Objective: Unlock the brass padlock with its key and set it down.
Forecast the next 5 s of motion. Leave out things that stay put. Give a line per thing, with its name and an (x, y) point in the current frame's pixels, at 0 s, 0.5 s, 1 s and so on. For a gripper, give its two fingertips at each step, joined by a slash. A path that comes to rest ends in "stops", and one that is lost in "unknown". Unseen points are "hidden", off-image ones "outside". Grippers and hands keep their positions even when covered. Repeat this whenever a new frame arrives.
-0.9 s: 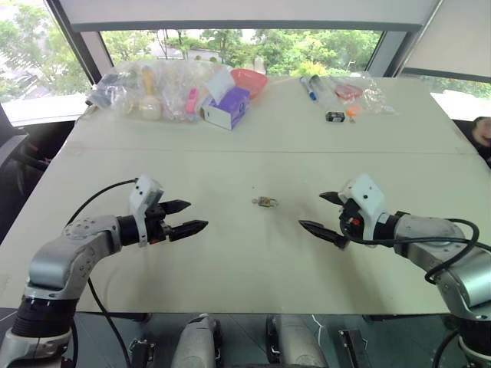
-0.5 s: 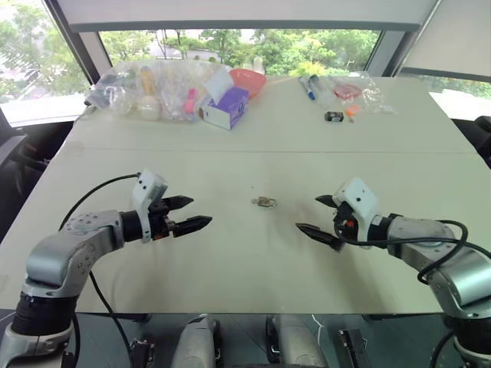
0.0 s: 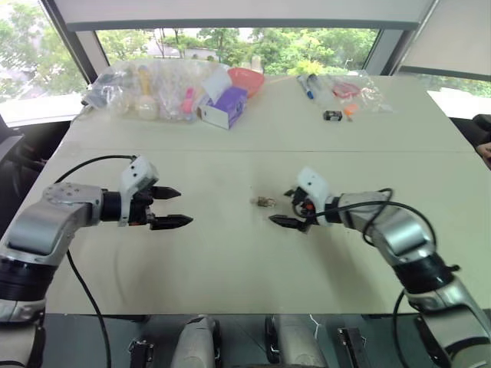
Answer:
brass padlock: (267, 202) (265, 202) (264, 203) (261, 188) (252, 162) (250, 157) (250, 157) (249, 157) (252, 156) (255, 161) (251, 161)
small silver key: (255, 201) (254, 201) (253, 203) (250, 187) (239, 160) (237, 155) (236, 155) (235, 156) (239, 153) (241, 159) (236, 161)
left gripper: (182, 194)/(193, 219) (189, 200)/(198, 228) (198, 190)/(209, 214) (220, 173)/(229, 189) (235, 155)/(239, 161) (239, 153)/(241, 155) (234, 155)/(239, 160) (234, 154)/(238, 159) (239, 153)/(241, 154) (242, 158)/(244, 161) (236, 157)/(242, 165)
right gripper: (283, 194)/(269, 218) (269, 184)/(259, 209) (262, 193)/(256, 209) (254, 181)/(252, 192) (242, 153)/(239, 165) (239, 148)/(237, 161) (239, 147)/(237, 162) (239, 146)/(236, 161) (242, 146)/(240, 159) (245, 151)/(244, 165) (241, 152)/(240, 166)

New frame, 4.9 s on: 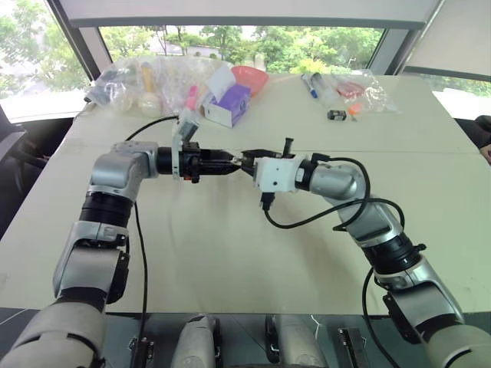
brass padlock: (251, 162) (251, 160) (250, 162) (249, 163) (249, 163) (248, 163) (248, 164) (248, 164) (254, 175) (267, 197) (273, 213)
small silver key: (236, 161) hidden hidden hidden hidden hidden hidden hidden hidden hidden (261, 211)
left gripper: (234, 157)/(240, 166) (245, 156)/(249, 158) (245, 158)/(248, 160) (244, 160)/(248, 162) (244, 161)/(248, 162) (244, 160)/(248, 162) (245, 160)/(249, 162) (246, 160)/(250, 162) (252, 168)/(257, 169) (266, 191)/(272, 189) (274, 207)/(281, 202)
right gripper: (241, 152)/(240, 166) (241, 151)/(239, 166) (258, 137)/(246, 160) (276, 124)/(253, 153) (283, 125)/(259, 157) (284, 129)/(261, 162) (282, 130)/(259, 164) (279, 132)/(257, 166) (286, 140)/(265, 174) (306, 157)/(284, 190) (321, 170)/(298, 202)

